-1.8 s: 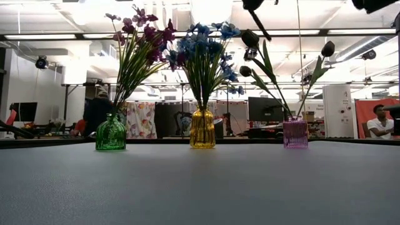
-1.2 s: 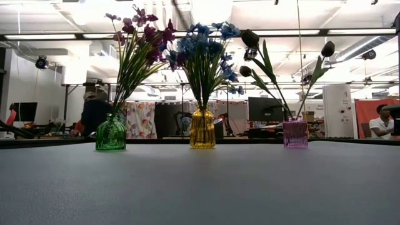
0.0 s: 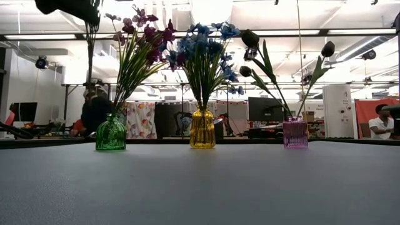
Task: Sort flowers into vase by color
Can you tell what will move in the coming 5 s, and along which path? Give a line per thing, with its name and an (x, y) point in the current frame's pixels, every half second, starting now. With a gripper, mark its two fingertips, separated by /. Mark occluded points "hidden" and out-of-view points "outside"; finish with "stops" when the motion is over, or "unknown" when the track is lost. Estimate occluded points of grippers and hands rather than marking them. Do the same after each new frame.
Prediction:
purple flower bunch with long stem: (93, 16) (99, 19) (101, 21) (101, 25) (102, 27) (102, 27) (103, 28) (103, 29) stops
robot's left gripper: (98, 23)/(98, 22) (104, 27)/(104, 27) (107, 26)/(108, 26) (107, 35)/(107, 35) (107, 37)/(107, 37) (108, 39)/(108, 39) (108, 39)/(109, 39) (108, 39)/(109, 39) (107, 42)/(107, 42) stops

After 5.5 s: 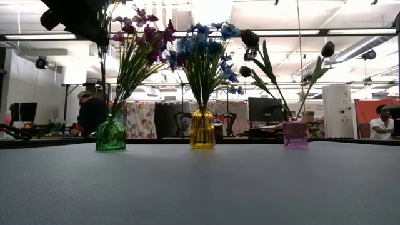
purple flower bunch with long stem: (102, 32) (104, 31) (106, 27) (106, 29) (106, 29) (106, 30) (106, 34) (105, 37) (105, 39) (104, 45) (102, 49)
robot's left gripper: (107, 44)/(107, 44) (109, 42)/(109, 42) (110, 37)/(111, 37) (111, 40)/(111, 40) (110, 41)/(111, 41) (110, 42)/(111, 42) (110, 48)/(111, 48) (110, 48)/(110, 48) (109, 51)/(109, 51) (106, 59)/(107, 59) (106, 63)/(107, 63)

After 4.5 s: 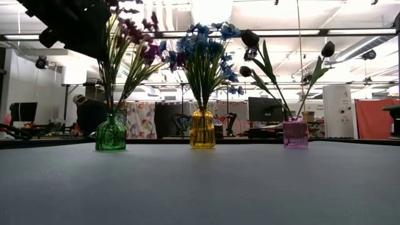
purple flower bunch with long stem: (104, 45) (102, 49) (100, 55) (99, 55) (100, 54) (99, 53) (98, 52) (95, 51) stops
magenta flower bunch: (134, 64) (135, 67) (136, 72) stops
robot's left gripper: (106, 59)/(107, 59) (106, 63)/(107, 63) (105, 70)/(106, 70) (106, 67)/(109, 67) (107, 61)/(115, 59) (98, 52)/(106, 49) (79, 23)/(84, 17) outside outside outside outside

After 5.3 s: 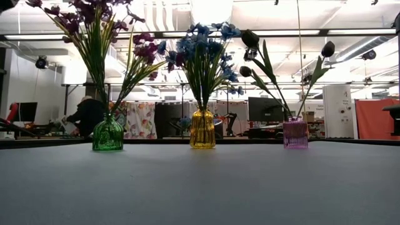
robot's right gripper: outside outside outside outside (337, 34)/(330, 38) (337, 52)/(332, 55) stops

